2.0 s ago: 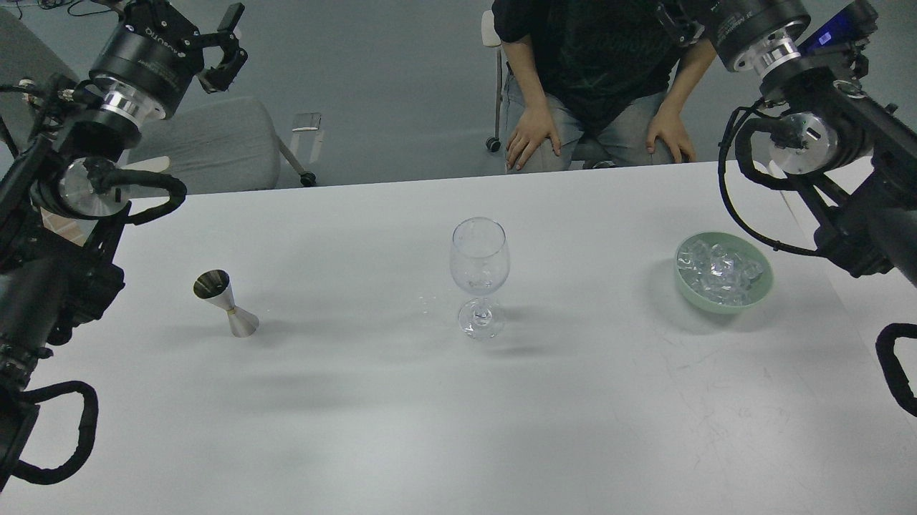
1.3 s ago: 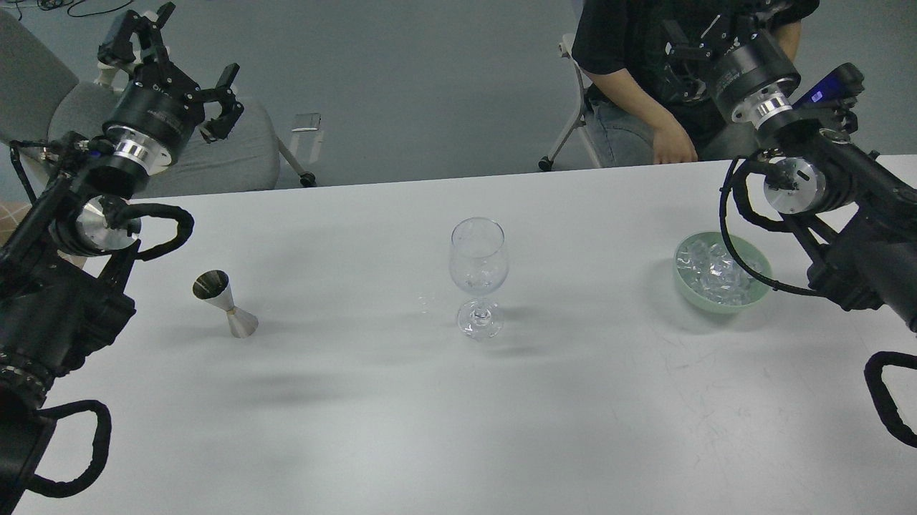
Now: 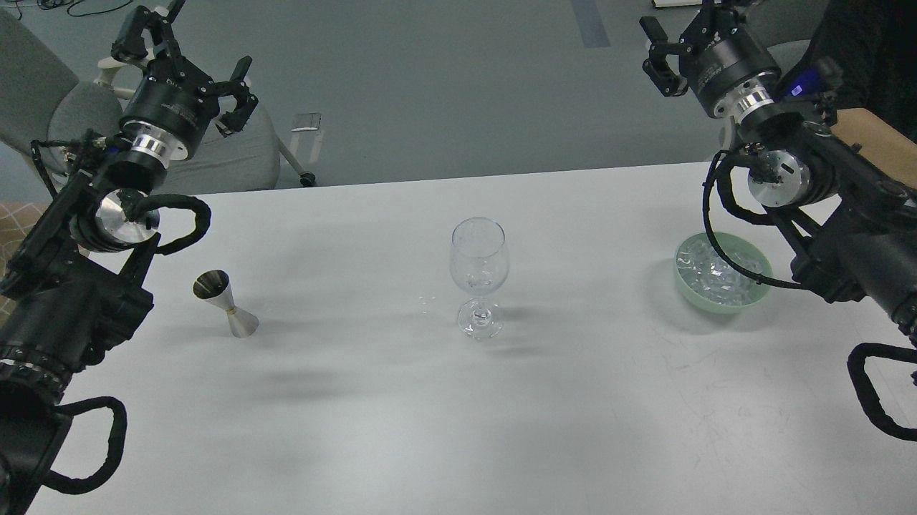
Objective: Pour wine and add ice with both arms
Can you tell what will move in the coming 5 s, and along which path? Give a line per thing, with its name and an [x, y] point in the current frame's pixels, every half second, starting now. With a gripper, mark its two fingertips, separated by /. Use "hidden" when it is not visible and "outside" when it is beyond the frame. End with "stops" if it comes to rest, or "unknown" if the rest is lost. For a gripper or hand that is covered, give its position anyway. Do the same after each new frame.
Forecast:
robot's left gripper: [180, 2]/[243, 55] outside/[230, 47] outside/[236, 48] outside/[226, 43] outside/[214, 39] [118, 18]/[197, 74] [65, 113]/[151, 164] [123, 270]/[197, 308] [143, 319]/[211, 340] [160, 307]/[224, 323] [194, 298]/[253, 315]
robot's right gripper: outside/[647, 20] outside/[645, 11] outside/[647, 12] outside/[649, 10] outside/[643, 16] outside/[642, 18] outside/[643, 23] outside/[646, 27] outside/[646, 28] outside/[645, 32] outside/[643, 38]

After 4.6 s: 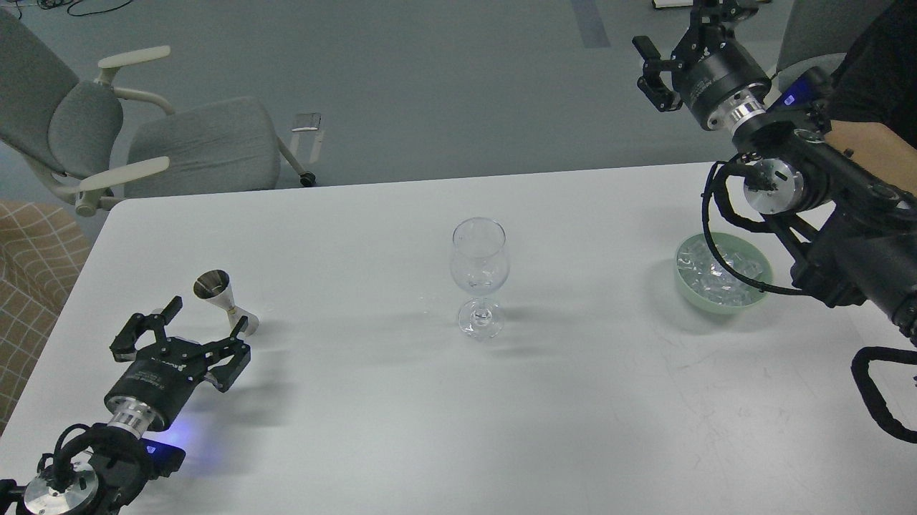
steel jigger: [226, 303] [226, 303] [227, 302] [233, 302] [238, 293] [235, 259] [272, 216] [346, 206] [394, 205] [424, 205] [431, 201]
robot's left gripper: [176, 300]/[238, 318] [202, 294]/[260, 312] [223, 279]/[267, 293] [235, 282]/[252, 288] [246, 278]/[246, 278] [241, 249]/[241, 249] [291, 201]/[291, 201] [367, 191]/[367, 191] [417, 195]/[417, 195] [453, 191]/[453, 191] [445, 187]/[445, 187]
robot's right gripper: outside/[640, 39] outside/[645, 39] outside/[651, 40] outside/[651, 44] outside/[650, 44] outside/[651, 46] outside/[649, 49] outside/[651, 55] stops

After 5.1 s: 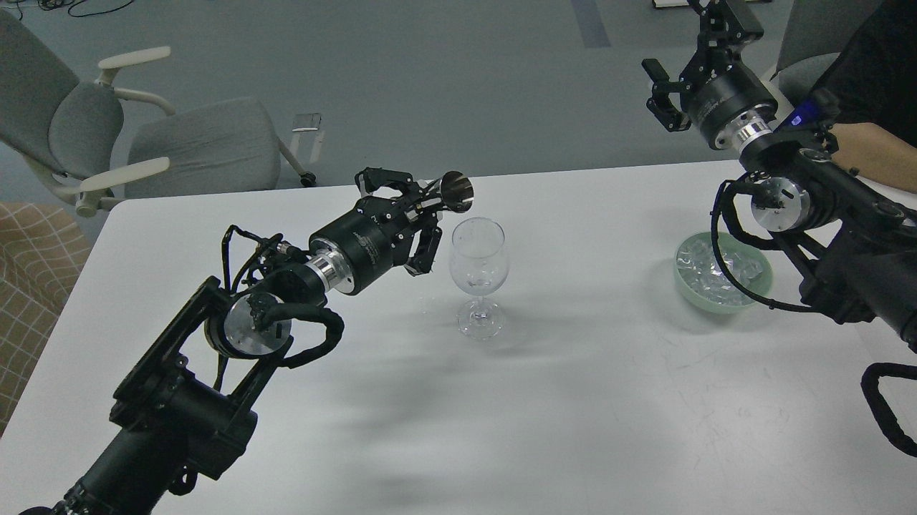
steel jigger: [430, 200] [429, 200] [435, 202] [432, 203] [434, 197] [427, 193] [414, 168] [317, 203] [245, 237] [250, 264] [254, 278]
robot's left gripper: [444, 187]/[444, 187] [440, 186]/[440, 186] [441, 184]/[441, 184] [437, 184]/[437, 184] [436, 177]/[436, 177] [432, 171]/[432, 171] [423, 153]/[423, 153] [277, 168]/[277, 168] [260, 221]/[260, 221] [263, 249]/[263, 249] [265, 261]/[265, 261]
robot's right gripper: outside/[648, 61] [688, 0]/[649, 63] [688, 0]/[649, 63] [686, 1]/[647, 64] [686, 4]/[647, 67] [686, 6]/[648, 68] [685, 10]/[647, 72] [682, 9]/[644, 71] [680, 12]/[643, 74] [686, 12]/[649, 73] [678, 14]/[642, 76]

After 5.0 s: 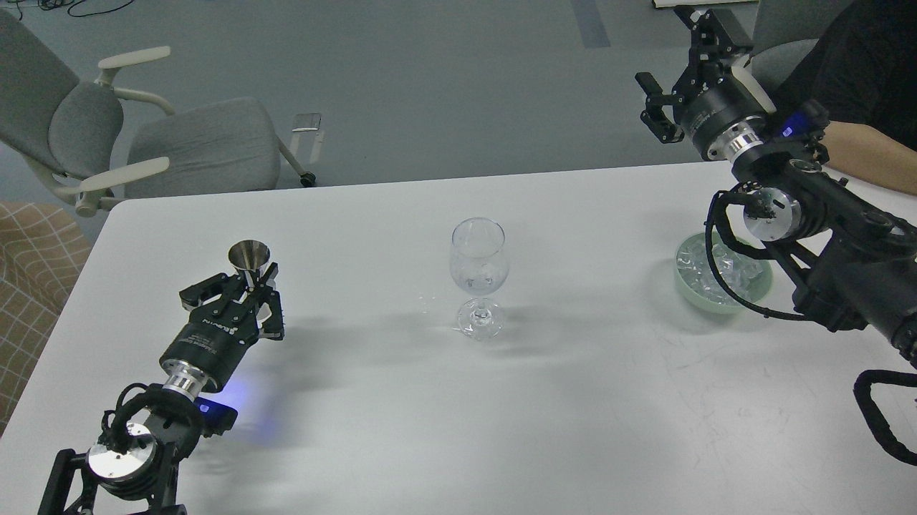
steel jigger: [254, 278] [255, 283] [256, 289] [258, 300] [259, 307] [259, 311] stops
robot's left gripper: [265, 260]/[265, 260] [267, 268]/[267, 268] [265, 275]/[271, 277] [259, 276]/[278, 282] [261, 277]/[282, 285] [249, 277]/[287, 291] [231, 289]/[288, 312] [183, 331]/[242, 357] [26, 240]/[105, 272] [5, 96]/[84, 143] [41, 75]/[118, 122]
robot's right gripper: [679, 14]/[642, 76] [678, 15]/[641, 76] [678, 15]/[641, 77] [677, 17]/[641, 78] [678, 22]/[642, 82] [680, 20]/[644, 81] [680, 21]/[644, 82] [680, 21]/[644, 81] [681, 17]/[645, 78] [681, 16]/[648, 78] [701, 66]/[707, 113]

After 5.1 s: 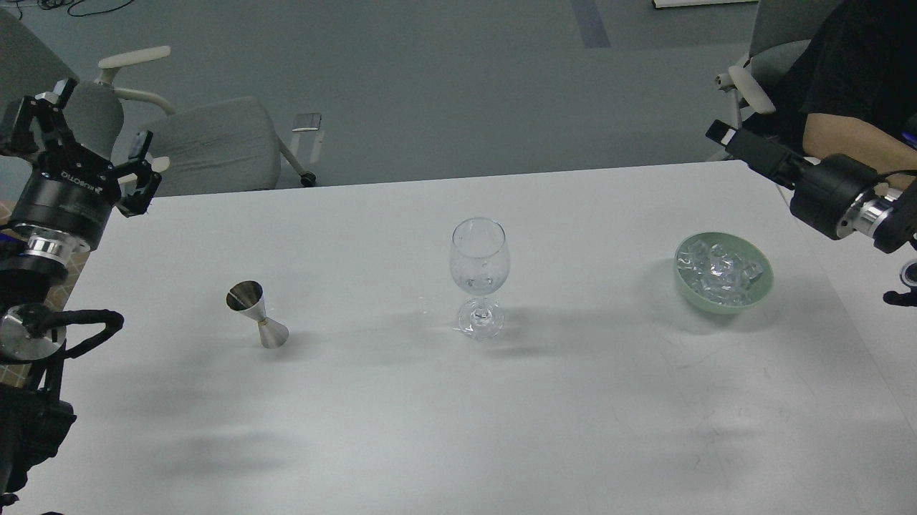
clear ice cube: [721, 263] [721, 263] [721, 263] [721, 263] [721, 263] [721, 263] [714, 211] [680, 154] [549, 170] [486, 193] [466, 216]
robot's left gripper: [60, 80]/[134, 128] [108, 91]/[177, 135] stops
robot's right gripper: [707, 114]/[732, 143] [739, 233]/[790, 215] [711, 259]/[757, 245] [710, 268]/[737, 259] [710, 269]/[737, 261] [715, 270]/[721, 268] [730, 231]/[733, 230] [675, 160]/[677, 158] [542, 181]/[544, 179] [478, 205]/[480, 202] [462, 225]/[464, 222]

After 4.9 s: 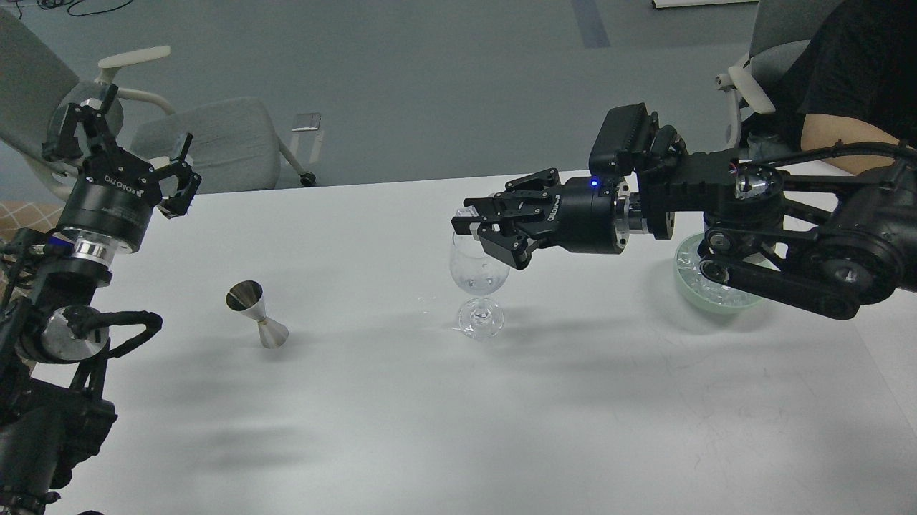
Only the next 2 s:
clear ice cube: [467, 215] [456, 227] [480, 280] stops
robot's left gripper: [112, 88]/[182, 132] [109, 86]/[180, 130] [107, 82]/[178, 126] [108, 82]/[179, 126] [80, 41]/[158, 88]
robot's right gripper: [462, 226]/[465, 222] [449, 243]/[457, 231] [445, 245]/[461, 218] [448, 207]/[483, 166] outside

